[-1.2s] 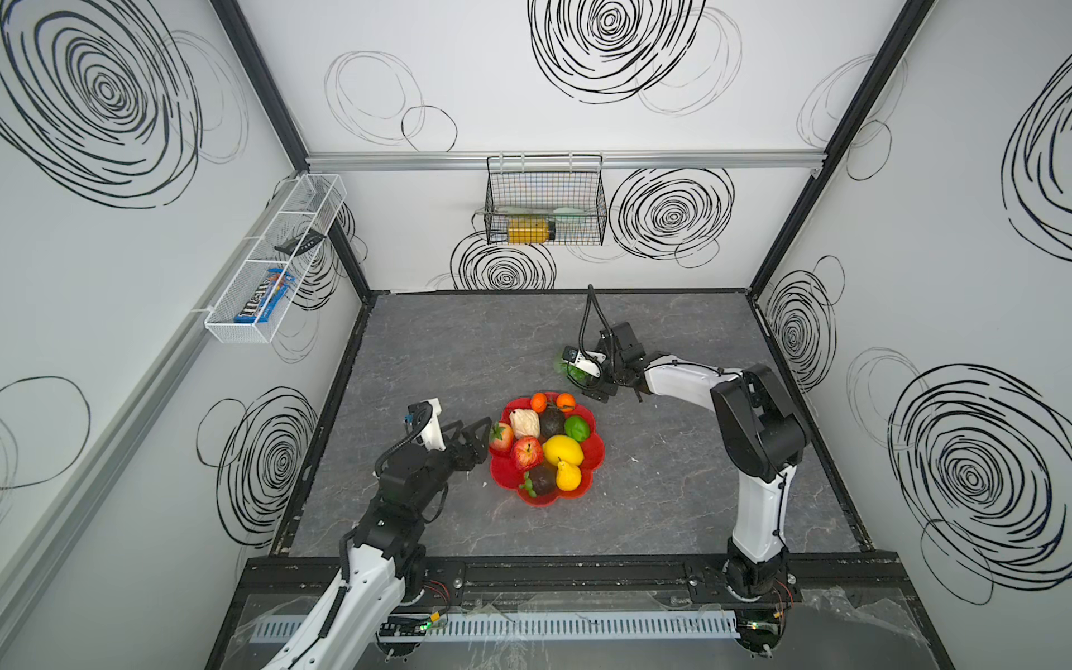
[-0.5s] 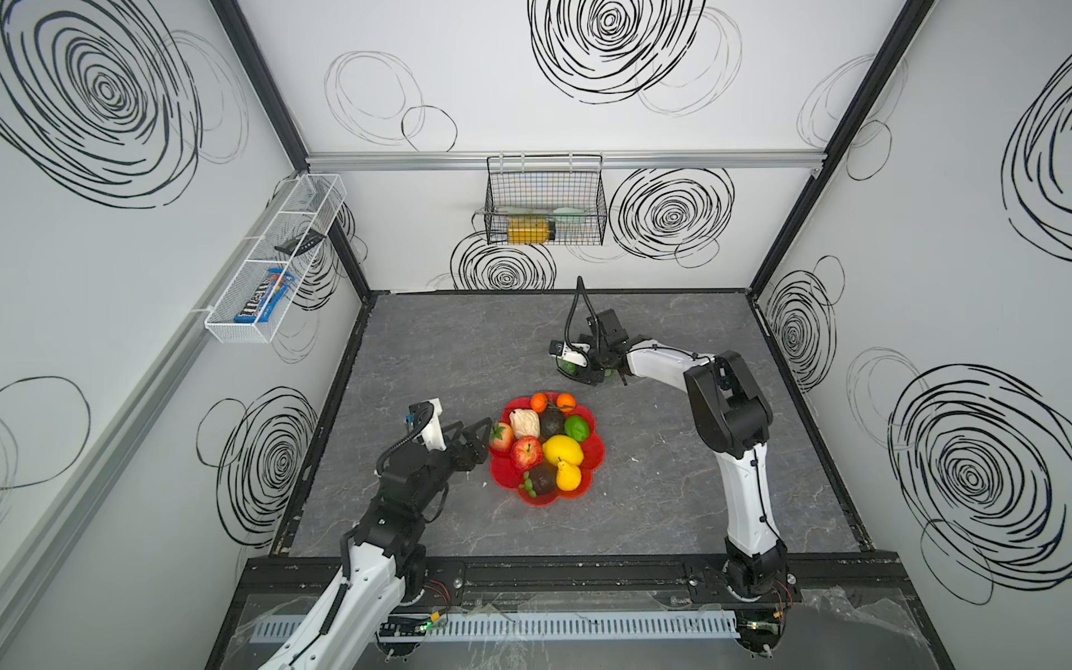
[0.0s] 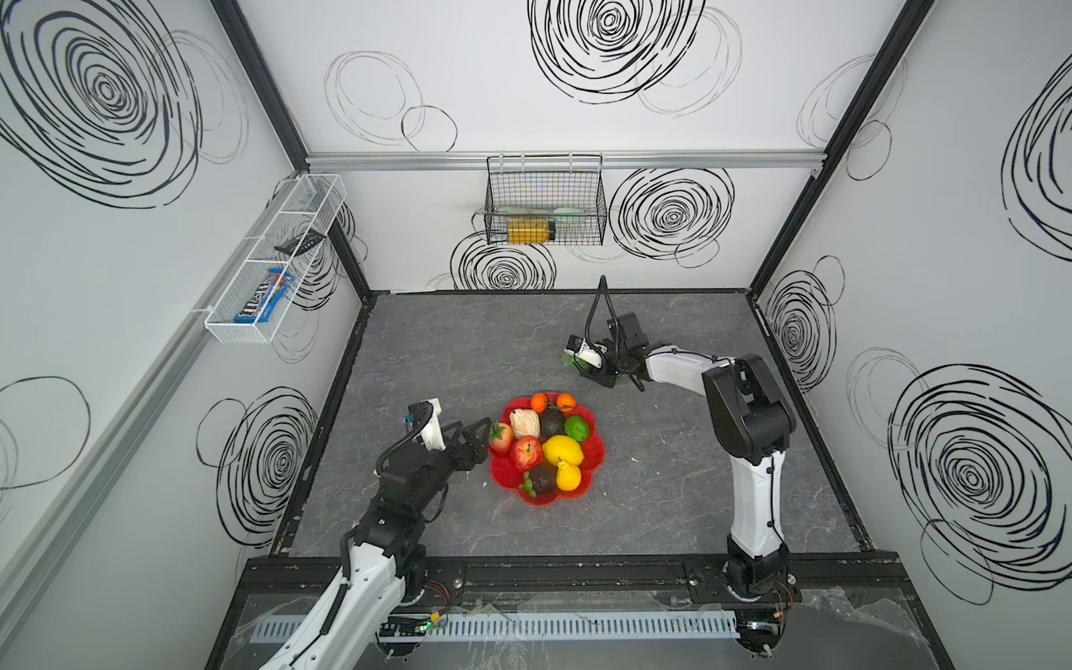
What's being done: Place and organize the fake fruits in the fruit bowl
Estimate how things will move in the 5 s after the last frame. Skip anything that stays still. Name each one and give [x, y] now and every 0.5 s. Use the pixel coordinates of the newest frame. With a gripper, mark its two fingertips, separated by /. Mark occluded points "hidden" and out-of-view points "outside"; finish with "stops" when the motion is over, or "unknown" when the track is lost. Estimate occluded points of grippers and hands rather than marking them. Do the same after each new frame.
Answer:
green grape bunch: [585, 363] [610, 340] [618, 345] [599, 389] [584, 431] [578, 432] [564, 433] [551, 426] stops
robot's left gripper: [461, 423]/[489, 420] [461, 423]/[489, 420] [459, 422]/[487, 419] [458, 423]/[485, 418] [458, 424]/[485, 419] [458, 424]/[485, 419] [458, 424]/[484, 419] [458, 424]/[485, 419] [458, 424]/[485, 419] [451, 419]/[478, 413] [411, 389]/[445, 372]
robot's right gripper: [583, 374]/[589, 357] [605, 340]/[617, 329] [613, 347]/[626, 336] [594, 395]/[605, 379] [582, 434]/[592, 418] [575, 441]/[585, 426] [562, 442]/[572, 425] [544, 434]/[554, 416] [543, 440]/[556, 416] [555, 429]/[577, 395] [655, 358]/[702, 353]

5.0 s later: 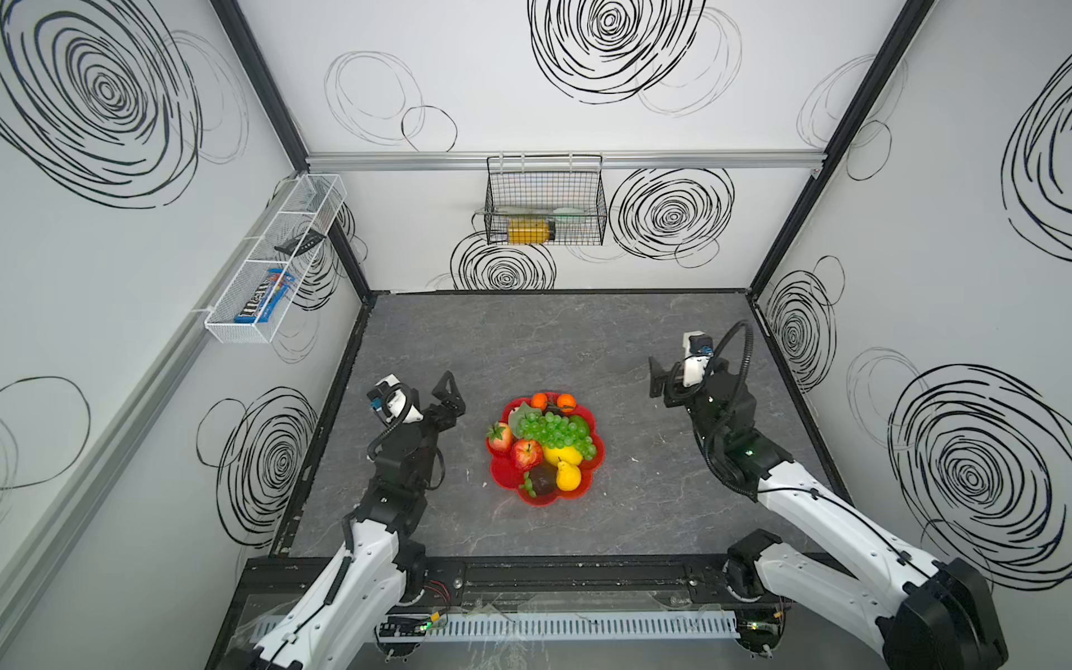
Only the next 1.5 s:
robot's left gripper: [415, 390]/[449, 373] [374, 395]/[416, 375] [389, 392]/[431, 380] [405, 386]/[446, 380]
robot's right gripper: [648, 360]/[693, 352] [696, 378]/[740, 386] [688, 381]/[730, 385] [690, 381]/[731, 385]

